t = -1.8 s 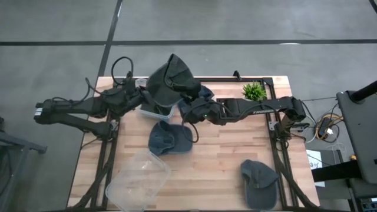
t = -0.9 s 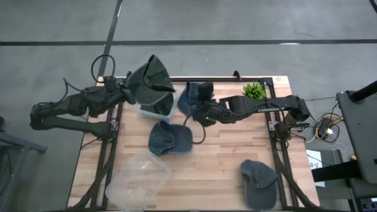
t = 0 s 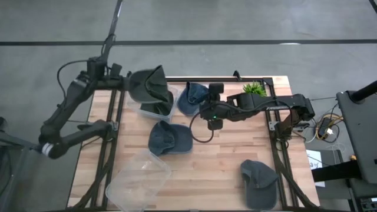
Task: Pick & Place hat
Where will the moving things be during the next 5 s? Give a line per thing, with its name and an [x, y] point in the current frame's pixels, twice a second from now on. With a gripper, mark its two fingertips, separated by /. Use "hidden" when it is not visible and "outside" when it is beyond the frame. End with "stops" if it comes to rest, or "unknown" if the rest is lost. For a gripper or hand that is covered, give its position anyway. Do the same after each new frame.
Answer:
dark green cap: [148, 87] [151, 91] [152, 97] [152, 98] [151, 100] [150, 100] [150, 99] stops
clear plastic bin: [154, 100] [154, 100] [154, 100] [153, 100] [152, 100] [150, 100] [148, 99] [146, 98] stops
robot's left gripper: [139, 83]/[139, 83] [142, 86]/[142, 86] [142, 92]/[142, 92] [143, 90]/[143, 90] [141, 95]/[141, 95] [139, 94]/[140, 95] [139, 93]/[140, 93] [136, 92]/[141, 93] [134, 78]/[140, 80] [139, 91]/[145, 94] [140, 92]/[146, 96]

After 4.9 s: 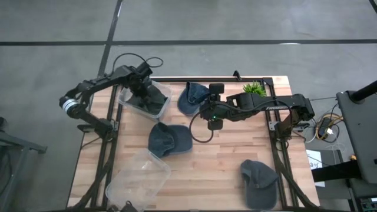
robot's left gripper: [141, 94]/[146, 99] [136, 93]/[141, 98] [140, 103]/[145, 108] [141, 100]/[146, 104] [140, 91]/[145, 94] [144, 94]/[148, 99] [147, 101]/[150, 106] [156, 107]/[158, 113] stops
robot's right gripper: [205, 105]/[205, 102] [205, 105]/[205, 102] [205, 105]/[205, 102] [205, 105]/[205, 102] [205, 105]/[205, 102] [222, 124]/[222, 121] [250, 148]/[251, 145] [264, 165]/[266, 163] [265, 184]/[271, 180] [255, 185]/[261, 180] [249, 191]/[255, 186]

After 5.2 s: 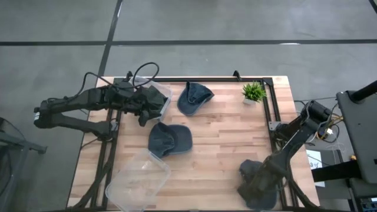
blue denim cap: [259, 184] [257, 184] [252, 180] [246, 175] [241, 171] [231, 157] [214, 143] [203, 123] [198, 99] [194, 87] [192, 83]
robot's left gripper: [158, 108]/[161, 114] [158, 110]/[160, 116] [159, 114]/[159, 121] [159, 114]/[159, 121] [159, 115]/[160, 121] [158, 117]/[159, 122] [155, 121]/[155, 126] [161, 123]/[162, 129] [176, 114]/[177, 119] [182, 113]/[185, 119] [184, 105]/[187, 112]
robot's right gripper: [246, 192]/[251, 187] [239, 190]/[246, 186] [240, 193]/[247, 189] [244, 194]/[245, 193] [239, 183]/[239, 183] [234, 172]/[234, 172] [217, 161]/[217, 160] [207, 137]/[207, 137] [203, 112]/[203, 112] [201, 105]/[202, 105] [199, 101]/[199, 101]

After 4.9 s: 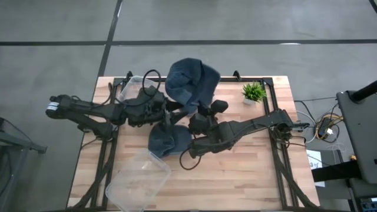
blue denim cap: [192, 82] [191, 83] [191, 84] [190, 85] [188, 84] [186, 86] stops
robot's left gripper: [185, 105]/[188, 112] [171, 99]/[173, 103] [173, 102]/[175, 103] [172, 111]/[173, 112] [173, 108]/[174, 109] [173, 108]/[174, 108] [174, 113]/[175, 113] [173, 107]/[175, 107] [173, 103]/[175, 103] [176, 102]/[179, 101] [181, 103]/[181, 103]

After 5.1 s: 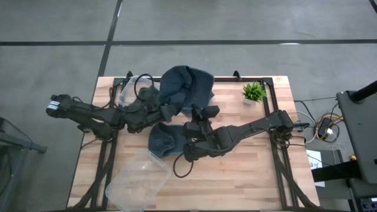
blue denim cap: [186, 89] [180, 92] [168, 98] [152, 125] [146, 147] [143, 160] [140, 168] [138, 167] [135, 168] [128, 167] [124, 170]
robot's left gripper: [181, 102]/[181, 102] [179, 102]/[179, 102] [164, 109]/[164, 109] [146, 139]/[146, 139] [137, 163]/[137, 163] [135, 178]/[135, 178] [132, 184]/[132, 184] [122, 182]/[122, 182] [125, 174]/[125, 174] [115, 172]/[115, 172] [108, 176]/[108, 176]
robot's right gripper: [193, 105]/[193, 105] [192, 114]/[194, 112] [201, 116]/[204, 113] [216, 109]/[218, 106] [218, 110]/[220, 107] [218, 117]/[220, 114] [225, 128]/[227, 125] [228, 138]/[230, 135] [228, 141]/[229, 139] stops

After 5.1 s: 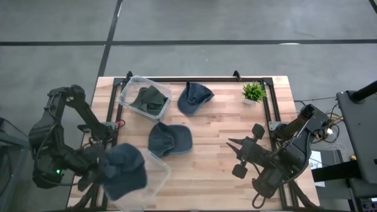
blue denim cap: [123, 171] [123, 174] [130, 175] [134, 178] [137, 178] stops
robot's left gripper: [107, 178]/[107, 178] [107, 180]/[107, 180] [114, 182]/[114, 182] [119, 183]/[119, 183] [124, 181]/[124, 181] [123, 180]/[123, 180] [126, 176]/[126, 177] [127, 176]/[127, 178] [126, 177]/[126, 178] [131, 174]/[131, 176] [132, 172]/[133, 177]

